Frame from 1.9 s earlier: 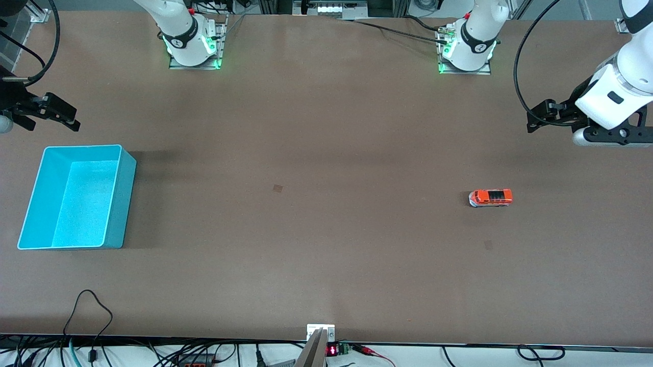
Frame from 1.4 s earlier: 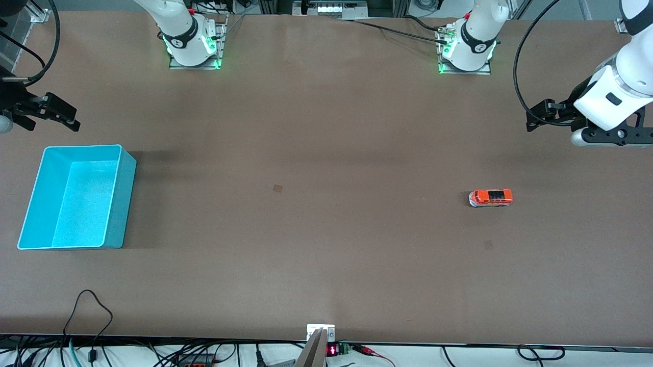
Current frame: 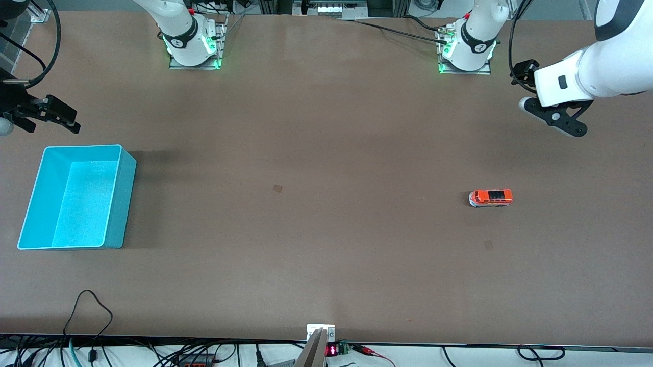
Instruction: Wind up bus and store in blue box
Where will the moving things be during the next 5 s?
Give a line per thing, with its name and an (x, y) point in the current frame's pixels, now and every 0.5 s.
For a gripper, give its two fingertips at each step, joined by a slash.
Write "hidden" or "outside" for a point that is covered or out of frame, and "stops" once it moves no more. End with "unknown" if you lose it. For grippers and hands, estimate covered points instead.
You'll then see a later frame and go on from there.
orange toy bus: (491, 198) (491, 198) (491, 198) (491, 198) (491, 198) (491, 198) (491, 198) (494, 198) (509, 198) (533, 198) (549, 199)
robot's left gripper: (516, 81)/(549, 99) (523, 117)/(545, 146) (509, 158)/(519, 188) (495, 178)/(500, 206) (497, 184)/(499, 211) (494, 188)/(495, 208) (492, 190)/(493, 204) (492, 190)/(493, 204) (509, 189)/(511, 203) (541, 190)/(542, 204) (553, 190)/(555, 204)
robot's right gripper: (44, 130)/(84, 131) (45, 132)/(84, 132) (43, 134)/(81, 135) (43, 136)/(81, 137) (43, 136)/(81, 138) (41, 138)/(77, 140) (40, 138)/(77, 140) (40, 139)/(75, 141) (41, 141)/(77, 144) (48, 143)/(85, 144) (51, 140)/(90, 140)

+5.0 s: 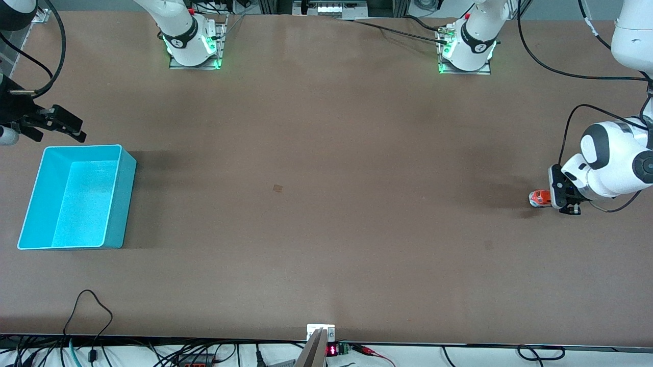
orange toy bus: (550, 199) (528, 199) (452, 201) (348, 205) (222, 210) (146, 213) stops
robot's left gripper: (553, 190)/(555, 204) (552, 186)/(554, 212) (551, 184)/(554, 211) (550, 182)/(554, 209) (550, 180)/(554, 208) (553, 183)/(559, 211) (568, 175)/(582, 204) (570, 157)/(593, 185) (555, 142)/(590, 168) (544, 153)/(584, 160) (533, 137)/(571, 135)
robot's right gripper: (51, 139)/(90, 140) (52, 135)/(90, 135) (52, 135)/(90, 135) (50, 136)/(88, 136) (49, 137)/(88, 137) (51, 137)/(89, 137) (56, 141)/(93, 141) (77, 152)/(113, 152) (106, 172)/(141, 169) (126, 198)/(157, 189) (128, 225)/(152, 203)

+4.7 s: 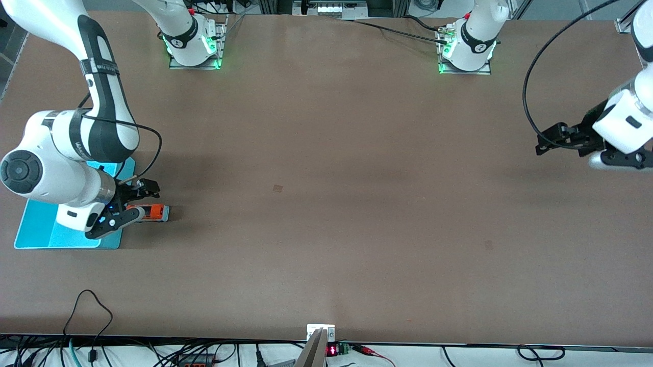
orange toy bus: (147, 213) (147, 213) (147, 213) (147, 213) (147, 213) (147, 213) (151, 221) (141, 227) (106, 220) (82, 202) (72, 200)
robot's left gripper: (539, 151)/(578, 153) (530, 135)/(569, 136) (526, 130)/(566, 132) stops
robot's right gripper: (132, 209)/(161, 195) (132, 231)/(151, 205) (141, 230)/(153, 203) (145, 230)/(152, 203) (146, 226)/(151, 199) (149, 222)/(153, 201) (151, 226)/(155, 211) (145, 239)/(154, 223) (103, 222)/(118, 211) (79, 202)/(96, 199) (72, 199)/(88, 199)

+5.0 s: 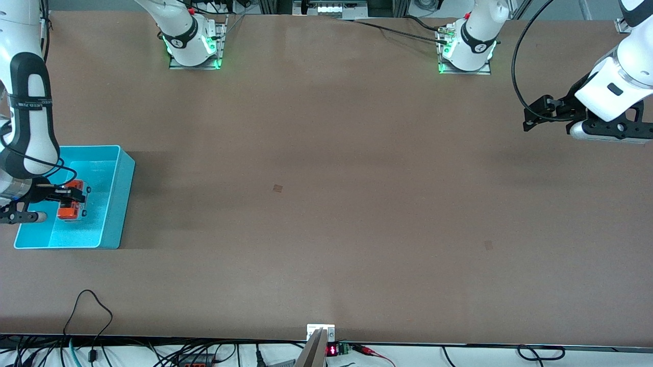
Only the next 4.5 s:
orange toy bus: (71, 200) (76, 200) (81, 200) stops
robot's right gripper: (73, 200)/(89, 200) (77, 199)/(92, 199) (81, 199)/(97, 199) (76, 200)/(100, 201) (52, 209)/(83, 209) (51, 198)/(83, 196) (63, 170)/(97, 170) (44, 151)/(81, 151) (47, 143)/(84, 144) (45, 135)/(82, 135)

